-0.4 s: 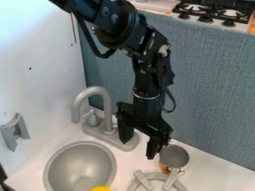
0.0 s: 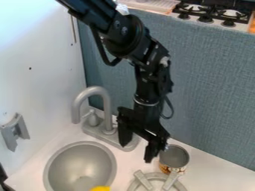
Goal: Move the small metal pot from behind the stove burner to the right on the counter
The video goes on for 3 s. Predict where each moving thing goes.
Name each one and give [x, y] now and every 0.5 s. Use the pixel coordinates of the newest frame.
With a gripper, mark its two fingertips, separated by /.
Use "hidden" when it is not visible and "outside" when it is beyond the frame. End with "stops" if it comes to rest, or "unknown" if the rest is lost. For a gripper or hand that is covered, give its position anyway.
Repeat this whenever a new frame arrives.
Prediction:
small metal can: [174, 161] [174, 161] [174, 161] [174, 161] [178, 162] [198, 166] [218, 169]
black robot gripper: [123, 146]/[147, 161] [124, 143]/[146, 158] [125, 139]/[145, 155] [126, 136]/[143, 151] [134, 142]/[151, 156] [157, 153]/[175, 167] [180, 164]/[200, 176]

